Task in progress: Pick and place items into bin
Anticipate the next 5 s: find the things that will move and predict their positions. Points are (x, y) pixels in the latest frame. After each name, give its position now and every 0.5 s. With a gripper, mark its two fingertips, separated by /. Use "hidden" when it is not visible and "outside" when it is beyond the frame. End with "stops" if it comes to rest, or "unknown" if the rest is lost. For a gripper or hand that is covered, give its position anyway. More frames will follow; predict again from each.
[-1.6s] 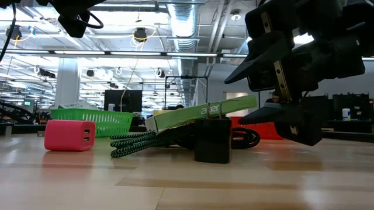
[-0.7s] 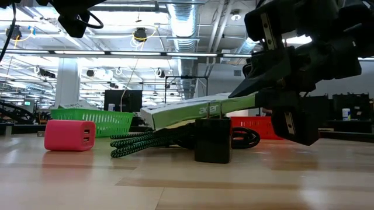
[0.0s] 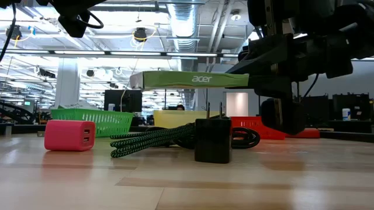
green and white Acer box: (189, 80) (187, 44) (184, 16) (180, 15) (179, 15) (178, 15) (177, 15) (176, 16) (170, 18) (147, 27) (129, 50)
robot's left gripper: outside (119, 1)/outside (133, 9)/outside (140, 18)/(141, 4) (156, 8)/outside (154, 4)/outside (156, 12)/outside (157, 10)/(157, 8) (154, 10)/(154, 8) (130, 21)/(131, 20) (108, 58)/(109, 57)
robot's right gripper: (224, 80)/(224, 84) (212, 30)/(212, 33) (204, 33)/(204, 35) (197, 25)/(196, 27) (195, 30)/(194, 31) (195, 31)/(194, 33) (194, 26)/(194, 28) (195, 24)/(194, 29) (195, 29)/(195, 35) (199, 48)/(199, 54) (200, 43)/(199, 49)

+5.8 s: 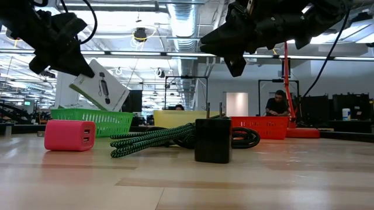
green and white Acer box: (100, 88) (98, 91) (96, 94) (94, 96) (91, 100) (86, 104) (82, 108) stops
robot's left gripper: (92, 77)/(93, 76) (92, 77)/(94, 76) (90, 79)/(96, 75) (85, 84)/(90, 80) (77, 88)/(82, 87) (66, 92)/(72, 93) (64, 93)/(71, 93) (78, 81)/(83, 77) (80, 80)/(85, 75) (101, 9)/outside outside
robot's right gripper: (200, 42)/(200, 49) (200, 42)/(200, 49) (200, 42)/(200, 49) (202, 47)/(201, 53) (202, 47)/(201, 53) (202, 48)/(201, 54) (214, 70)/(212, 74) (238, 82)/(231, 82) (232, 84)/(226, 83) (239, 79)/(233, 79) (242, 108)/(235, 106)

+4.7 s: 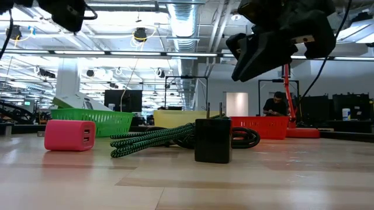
green braided cable: (169, 136) (168, 136) (167, 136) (171, 103) (173, 97) (173, 88) (178, 78) (194, 87) hidden hidden hidden
robot's left gripper: outside outside outside outside (89, 7)/outside (96, 12)/outside stops
robot's right gripper: (240, 80)/(233, 79) (233, 119)/(226, 117) (223, 113)/(215, 110) (227, 139)/(218, 136) (227, 128)/(226, 128) (216, 96)/(216, 96) (206, 79)/(206, 79) (219, 89)/(219, 89) (214, 88)/(214, 88) (214, 86)/(214, 88) (235, 104)/(229, 105)

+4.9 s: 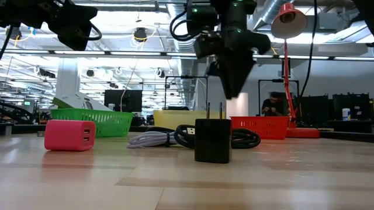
black cable with red strap: (217, 137) (217, 137) (219, 137) (220, 137) (224, 126) (220, 82) (187, 73) (189, 110) hidden hidden hidden
plain black cable bundle: (186, 135) (186, 135) (186, 135) (186, 135) (186, 135) (186, 135) (186, 135) (186, 135) (186, 135) (186, 135) (196, 136)
robot's left gripper: (96, 11)/outside (94, 10)/outside (93, 8)/outside (88, 5)/outside (88, 2)/outside outside outside outside stops
robot's right gripper: (234, 97)/(229, 99) (245, 117)/(236, 118) (241, 118)/(232, 119) (244, 134)/(235, 134) (248, 148)/(245, 148) (230, 86)/(228, 87) (191, 71)/(191, 71) (191, 69)/(192, 71) (208, 80)/(203, 84) (225, 140)/(216, 141) (230, 143)/(227, 143)

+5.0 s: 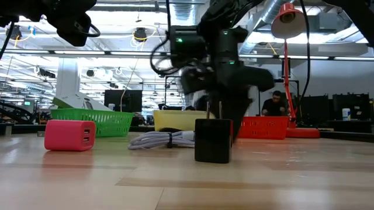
plain black cable bundle: (196, 136) (186, 66) (186, 61) hidden hidden hidden hidden hidden hidden hidden hidden
light grey cable bundle: (167, 140) (167, 140) (167, 140) (167, 140) (167, 140) (167, 140) (167, 140) (176, 139) (182, 125) (185, 106) hidden
robot's right gripper: (230, 143)/(227, 143) (209, 80)/(208, 80) (194, 71)/(195, 72) (192, 88)/(195, 89) (192, 83)/(190, 86) (176, 68)/(169, 72) (175, 118)/(166, 117) (179, 141)/(171, 139) (198, 139)/(196, 139) (181, 86)/(181, 86) (186, 84)/(187, 83)

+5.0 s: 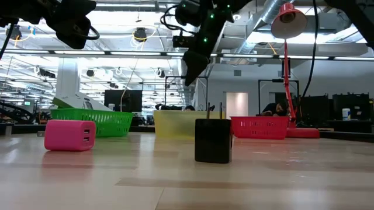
robot's right gripper: (186, 84)/(187, 83) (189, 84)/(190, 87) (206, 70)/(207, 79) (203, 38)/(212, 59) (208, 55)/(221, 75) (211, 87)/(223, 100) (209, 115)/(221, 122) (213, 133)/(224, 137) (212, 150)/(222, 149) (210, 149)/(217, 148) (208, 148)/(215, 147)

